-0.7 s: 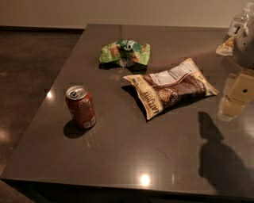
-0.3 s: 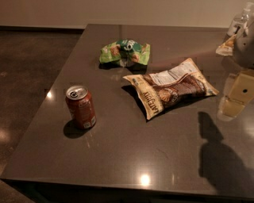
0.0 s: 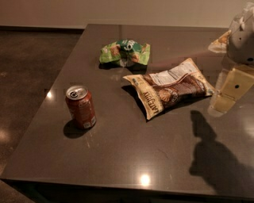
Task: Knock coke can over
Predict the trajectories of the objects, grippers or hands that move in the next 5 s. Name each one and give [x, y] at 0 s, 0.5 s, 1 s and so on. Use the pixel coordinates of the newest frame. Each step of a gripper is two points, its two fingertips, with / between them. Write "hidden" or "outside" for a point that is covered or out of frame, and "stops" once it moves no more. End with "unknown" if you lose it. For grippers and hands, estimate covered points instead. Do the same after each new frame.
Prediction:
red coke can: [81, 107] [81, 107] [81, 107] [81, 107] [81, 107] [81, 107] [81, 107] [81, 107] [81, 107] [83, 106] [91, 100]
robot gripper: [214, 114]/[210, 48] [176, 110]/[175, 45] [147, 113]/[143, 50] [125, 120]/[124, 59] [109, 124]/[110, 67] [97, 129]/[100, 72] [86, 136]/[92, 77] [83, 130]/[88, 83] [80, 124]/[85, 89] [80, 118]/[85, 91] [88, 110]/[92, 86]

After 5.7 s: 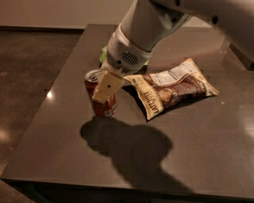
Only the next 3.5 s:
red coke can: [101, 94] [113, 90] [121, 90] [121, 94] [119, 98] [118, 101] stops
robot gripper: [98, 101]/[101, 80] [110, 97]/[113, 77] [118, 98]/[119, 77] [118, 102]/[120, 82] [116, 106]/[118, 86] [115, 110]/[116, 89] [114, 112]/[115, 91] [114, 114]/[115, 92]

